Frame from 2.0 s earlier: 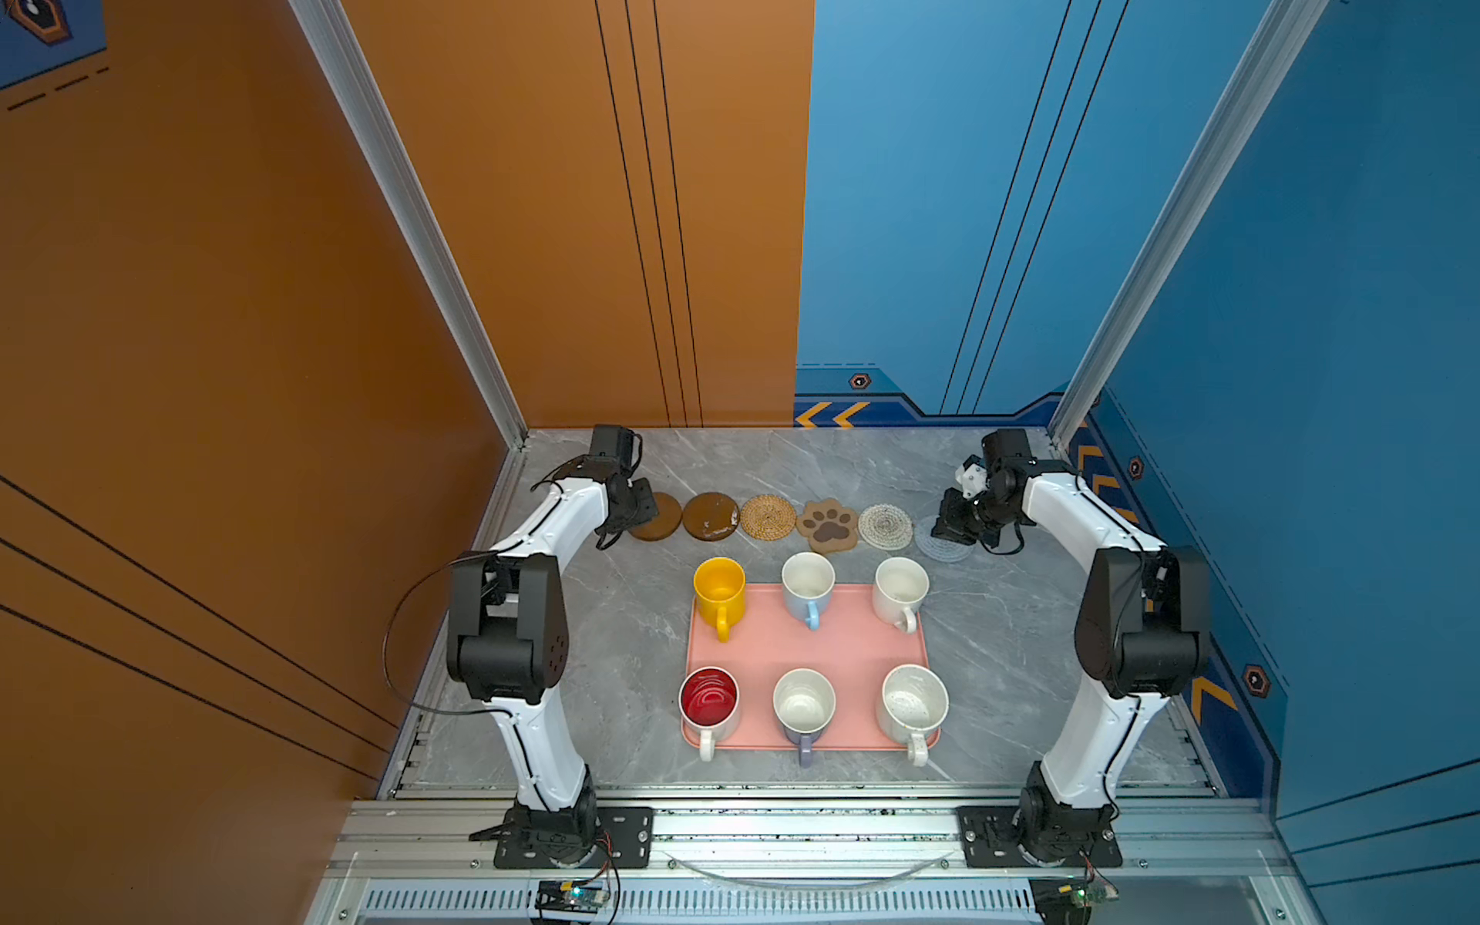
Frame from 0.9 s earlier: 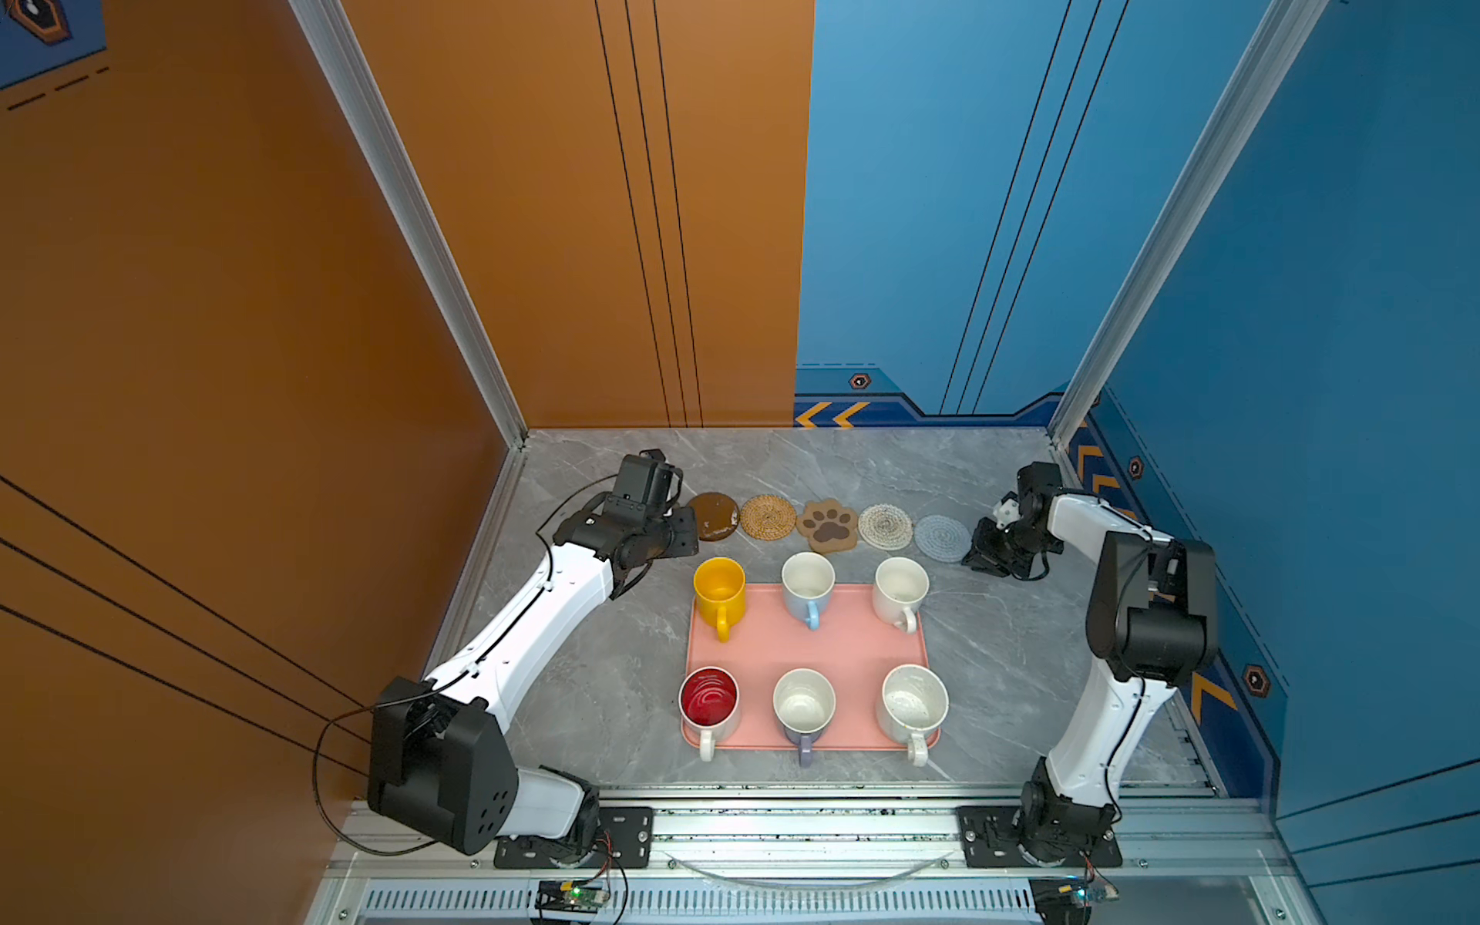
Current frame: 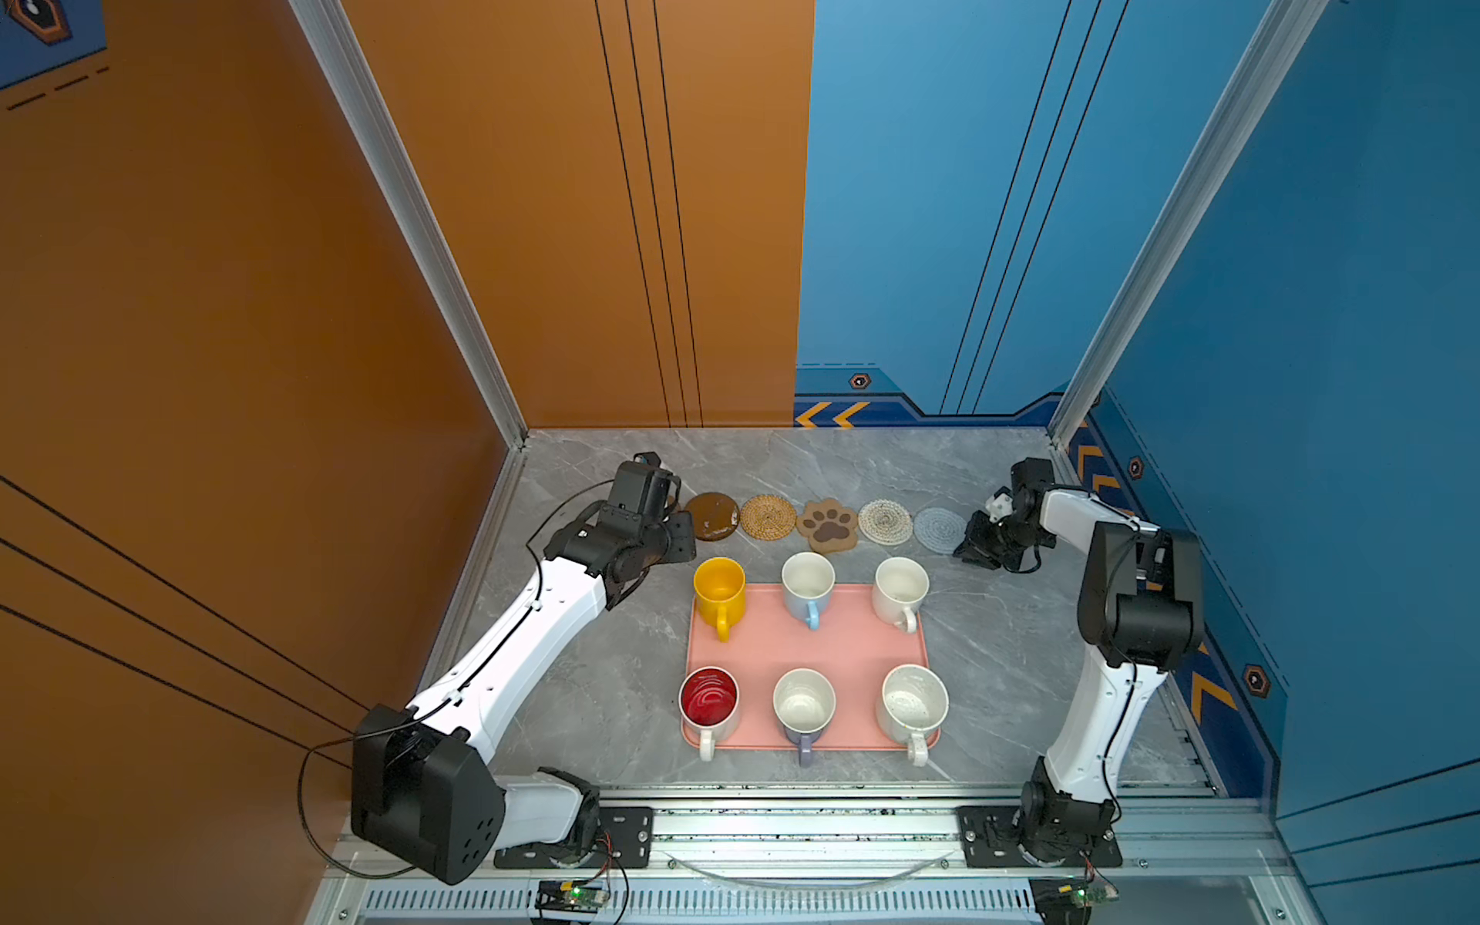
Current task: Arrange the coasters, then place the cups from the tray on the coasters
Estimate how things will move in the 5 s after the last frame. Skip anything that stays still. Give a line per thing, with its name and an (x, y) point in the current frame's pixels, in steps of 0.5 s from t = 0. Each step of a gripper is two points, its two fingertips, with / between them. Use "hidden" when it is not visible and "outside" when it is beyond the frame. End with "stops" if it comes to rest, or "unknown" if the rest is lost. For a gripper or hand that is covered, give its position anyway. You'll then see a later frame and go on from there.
robot's left gripper: (658, 534)/(693, 531) (653, 538)/(691, 535) (650, 547)/(692, 545) (658, 548)/(700, 547) (659, 548)/(701, 547) (657, 557)/(699, 557) stops
robot's right gripper: (957, 554)/(963, 558) (963, 508)/(977, 515) (968, 525)/(975, 527) (1041, 510)/(1042, 511) (1051, 497)/(1051, 497) (1006, 513)/(1027, 524) (953, 584)/(983, 592) (907, 619)/(945, 621) (894, 622)/(937, 624) stops

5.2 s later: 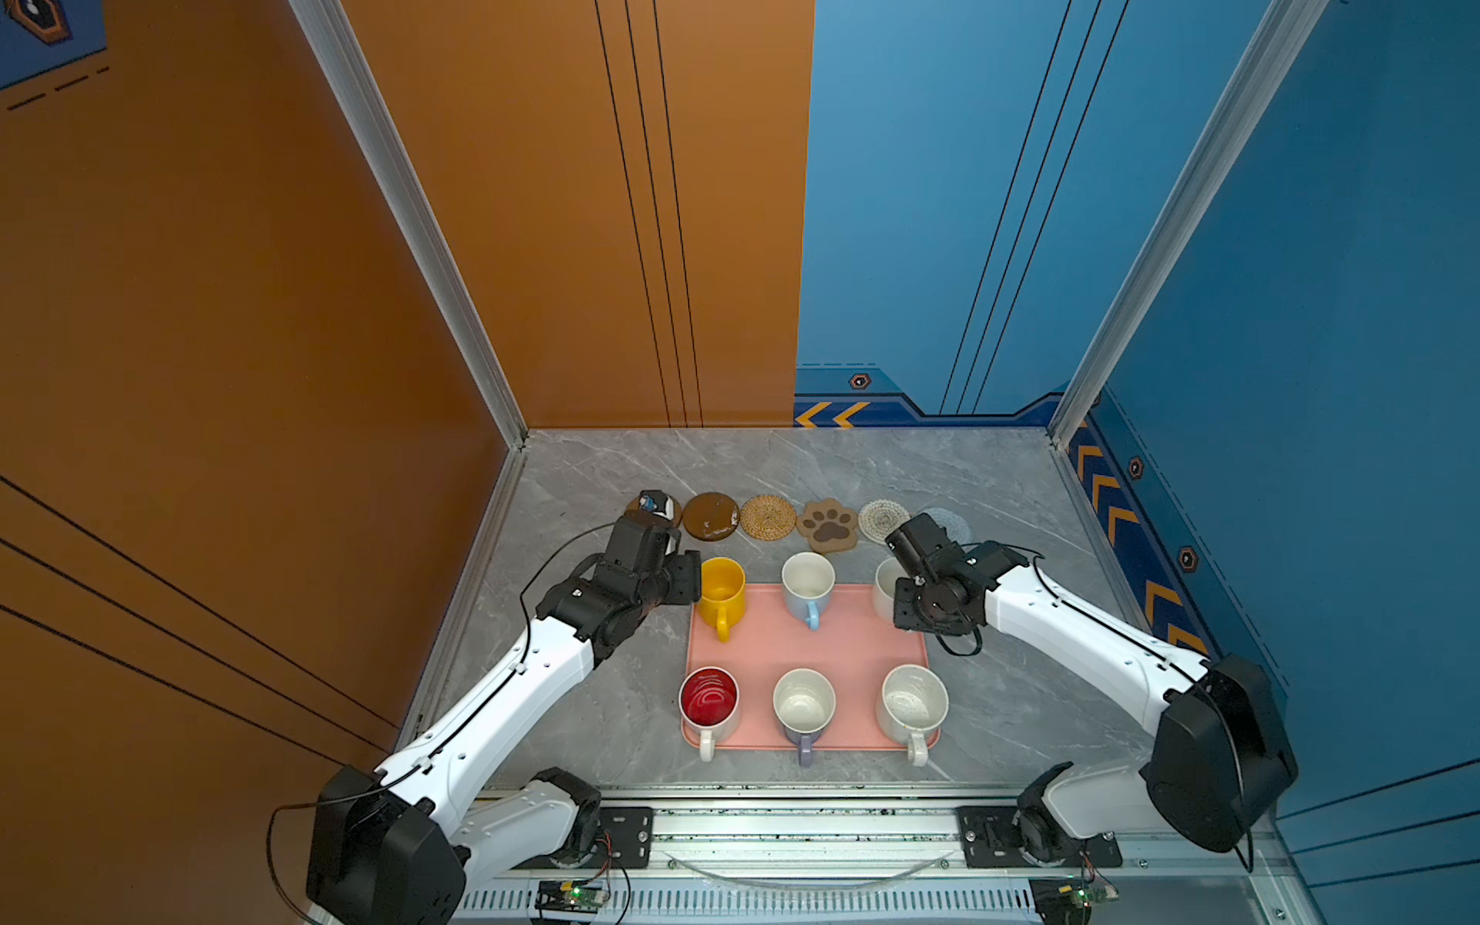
white mug: (900, 592) (900, 592) (900, 592) (900, 592) (900, 592) (900, 592) hidden (896, 576) (908, 552) (938, 517) (960, 501)
robot's right gripper: (903, 614)/(932, 618) (900, 617)/(924, 619) (899, 616)/(918, 618) (899, 619)/(915, 621) (899, 622)/(911, 623) (901, 622)/(905, 623) (895, 624)/(900, 624) (896, 616)/(901, 616) (905, 594)/(910, 594) (934, 556)/(939, 557) (958, 534)/(962, 535)

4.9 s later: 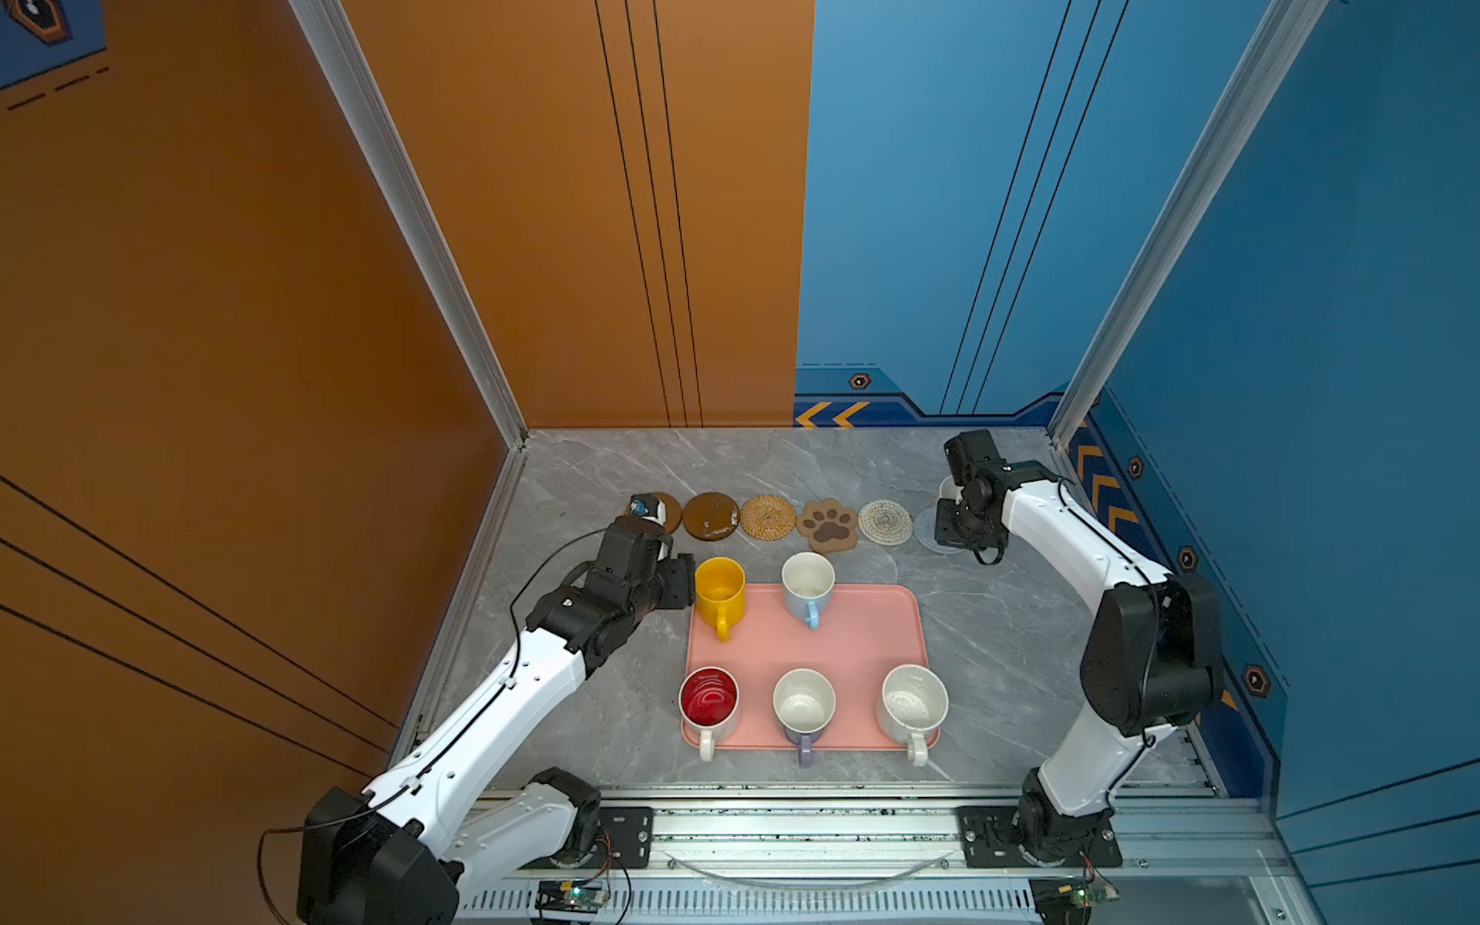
robot's left gripper: (653, 566)/(693, 566) (651, 569)/(691, 569) (649, 573)/(689, 571) (648, 572)/(689, 571) (647, 573)/(688, 571) (645, 572)/(686, 570) (647, 582)/(688, 581) (676, 608)/(716, 613) (689, 621)/(733, 628) (700, 619)/(738, 626) (710, 616)/(738, 621)
robot's right gripper: (956, 538)/(961, 538) (953, 535)/(958, 536) (951, 531)/(955, 532) (949, 537)/(953, 537) (947, 536)/(955, 537) (939, 527)/(972, 533) (939, 505)/(981, 515) (954, 546)/(1001, 562) stops

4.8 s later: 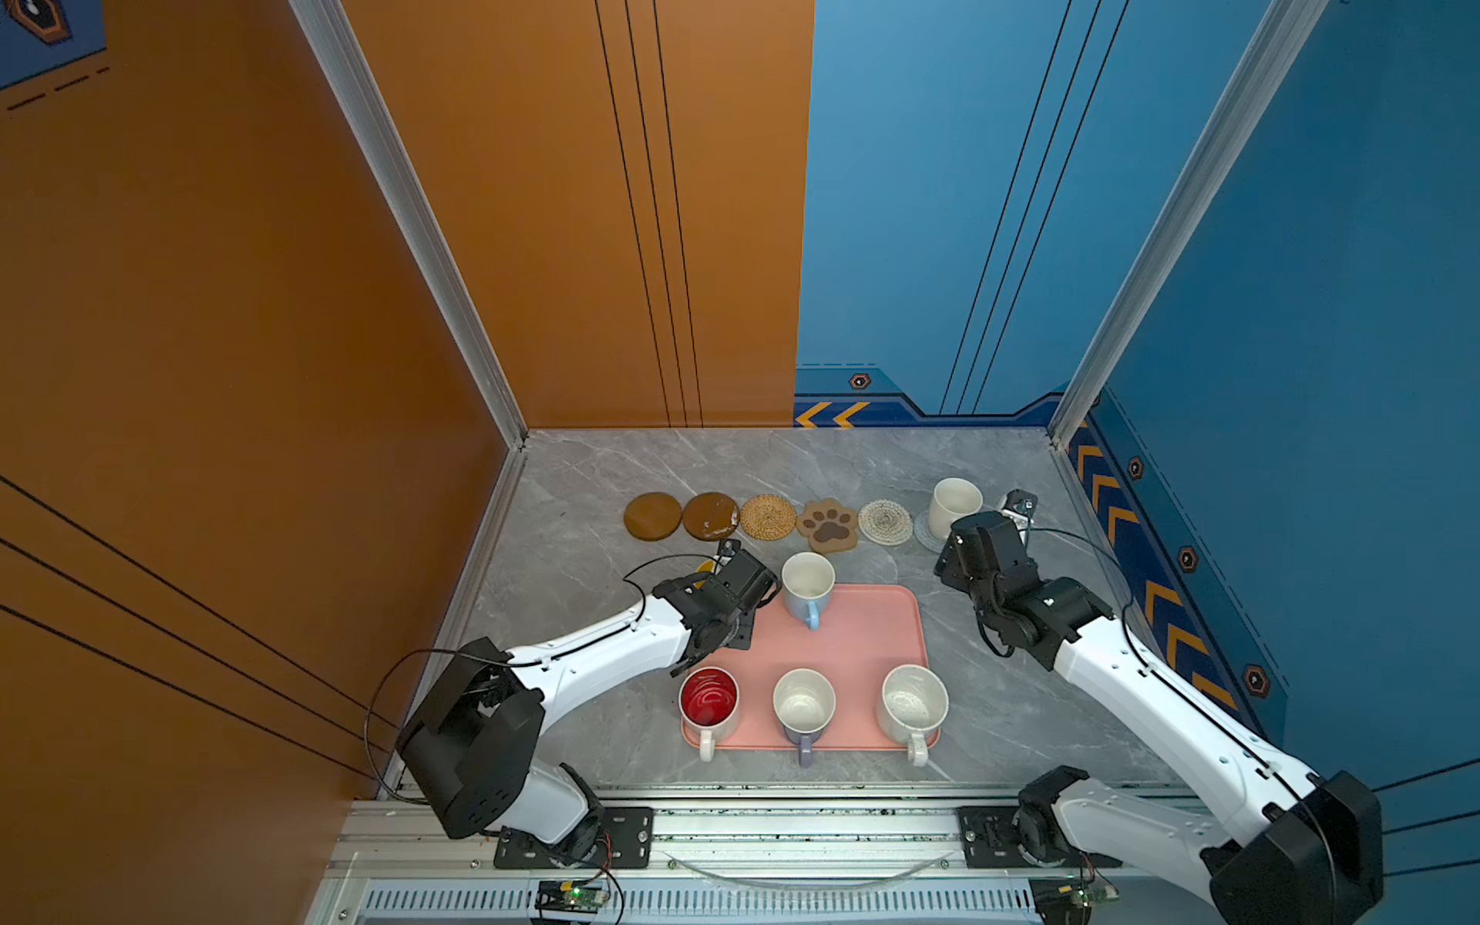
robot's left gripper: (708, 615)/(740, 621) (708, 614)/(732, 617) (712, 618)/(728, 620) (718, 620)/(726, 621) (719, 619)/(727, 620) (718, 612)/(727, 613) (691, 594)/(699, 594) (665, 542)/(673, 542) (652, 526)/(660, 525) stops

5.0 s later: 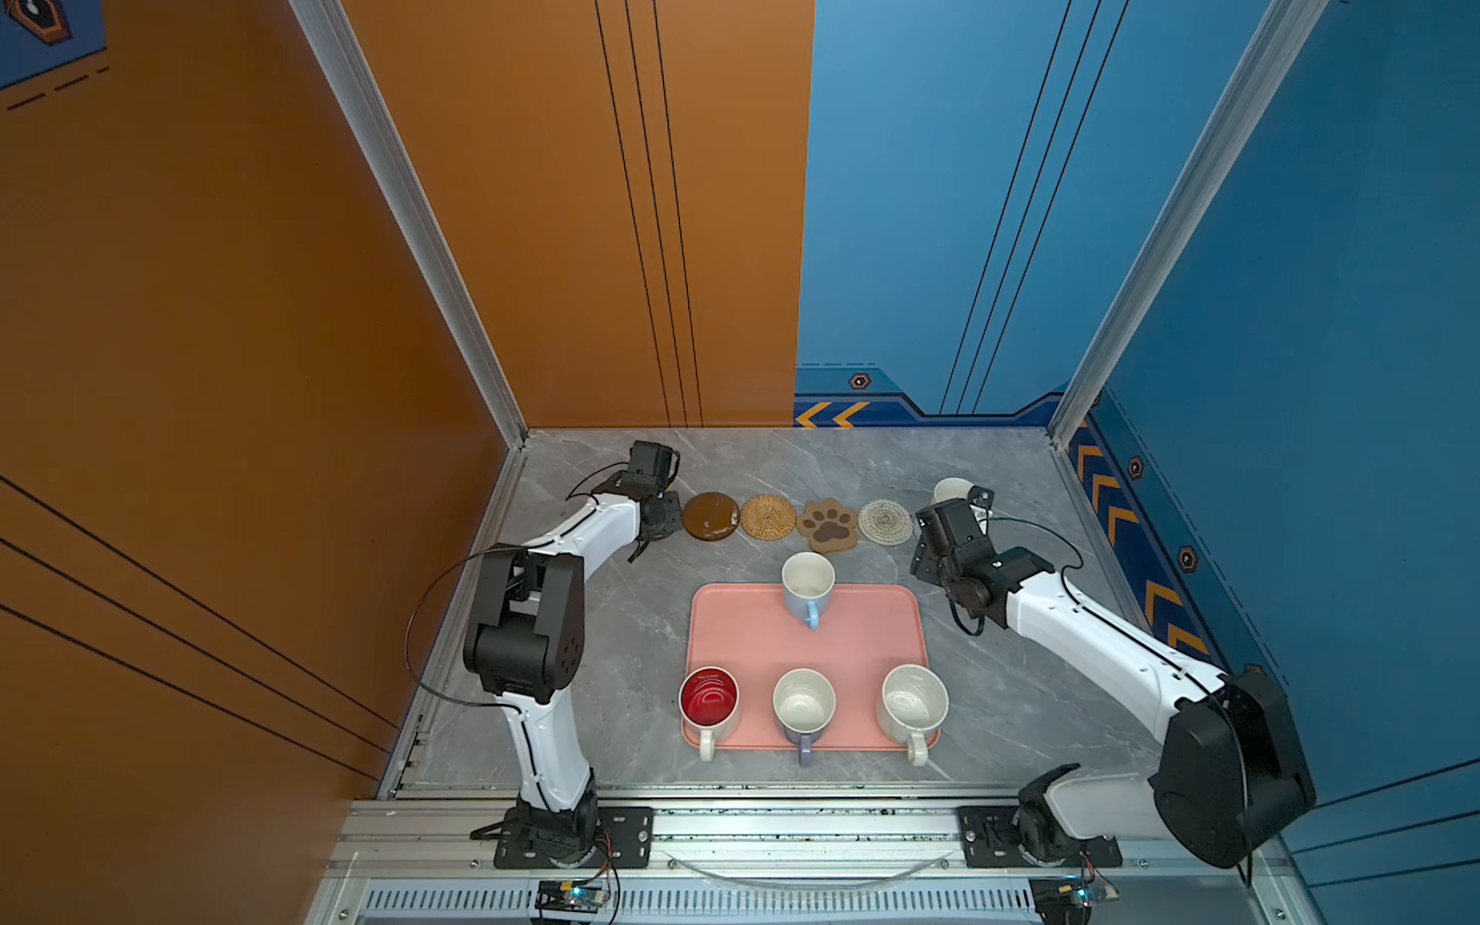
robot's left gripper: (652, 518)/(660, 517) (652, 521)/(659, 520) (652, 522)/(659, 521) (652, 521)/(659, 520) (649, 521)/(661, 519) (642, 526)/(665, 522) (639, 511)/(667, 507) (675, 526)/(708, 527) (656, 564)/(690, 563) stops
robot's right gripper: (928, 550)/(973, 565) (927, 549)/(972, 562) (927, 549)/(972, 562) (927, 549)/(972, 562) (927, 548)/(972, 562) (929, 545)/(975, 559) (933, 545)/(978, 560) (919, 547)/(965, 560) (883, 544)/(928, 553) (839, 538)/(885, 542) (832, 554)/(881, 555)

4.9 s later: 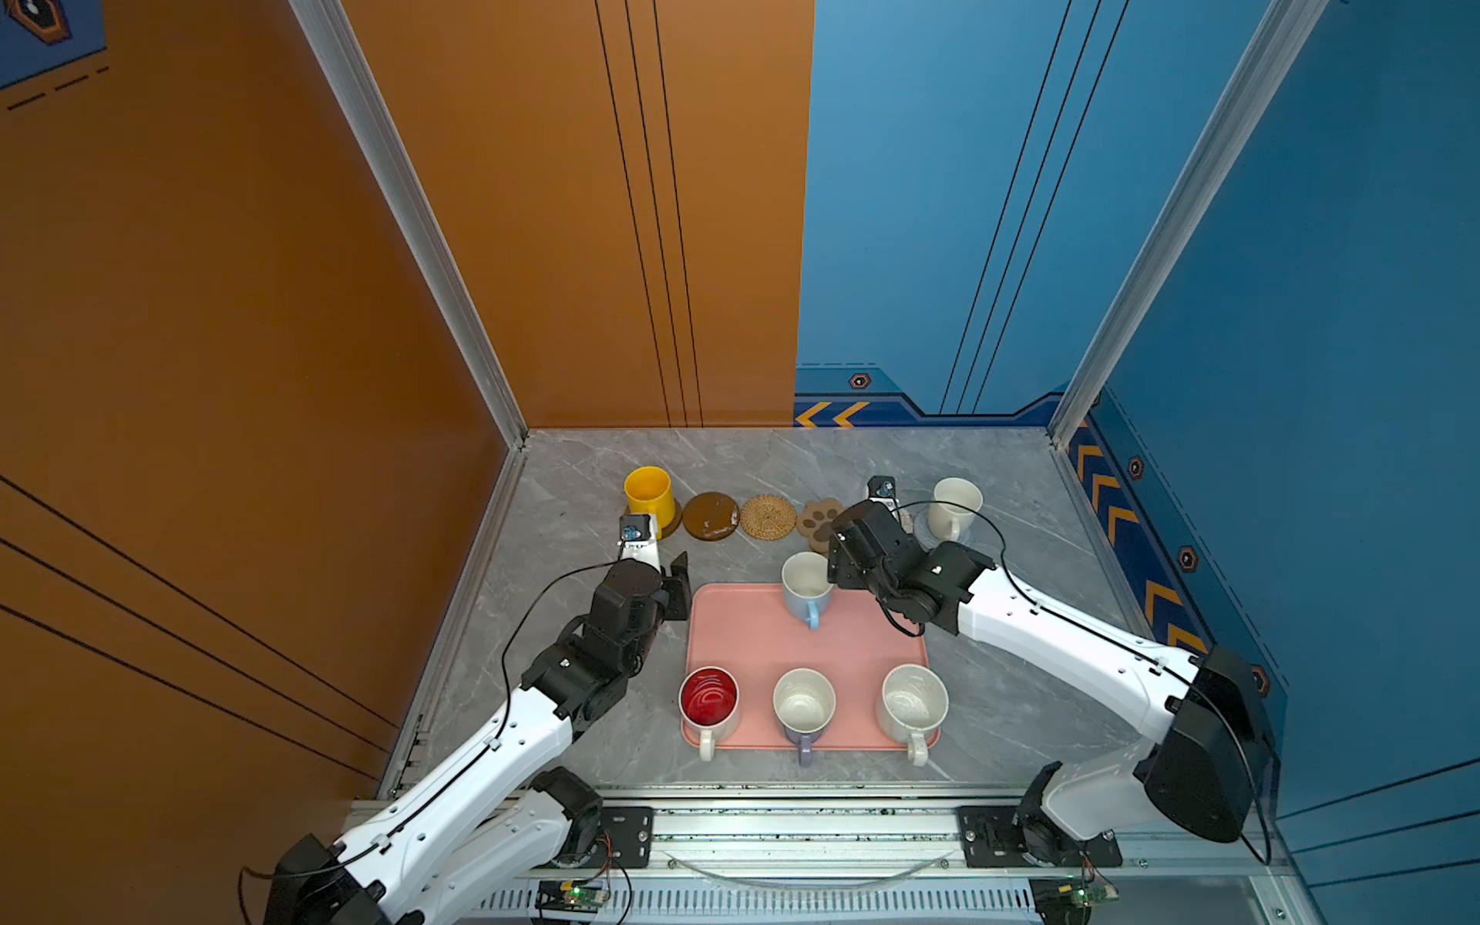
light blue mug: (807, 587) (807, 587) (807, 587) (807, 587) (807, 587) hidden hidden hidden hidden hidden (874, 528)
robot's right gripper: (835, 550)/(884, 551) (818, 582)/(866, 579) (810, 607)/(855, 602) (806, 614)/(844, 609) (803, 612)/(831, 608) (803, 613)/(822, 610) (810, 615)/(815, 614) (811, 617)/(815, 617) (814, 618)/(818, 618) (833, 591)/(837, 590) (881, 555)/(885, 554)

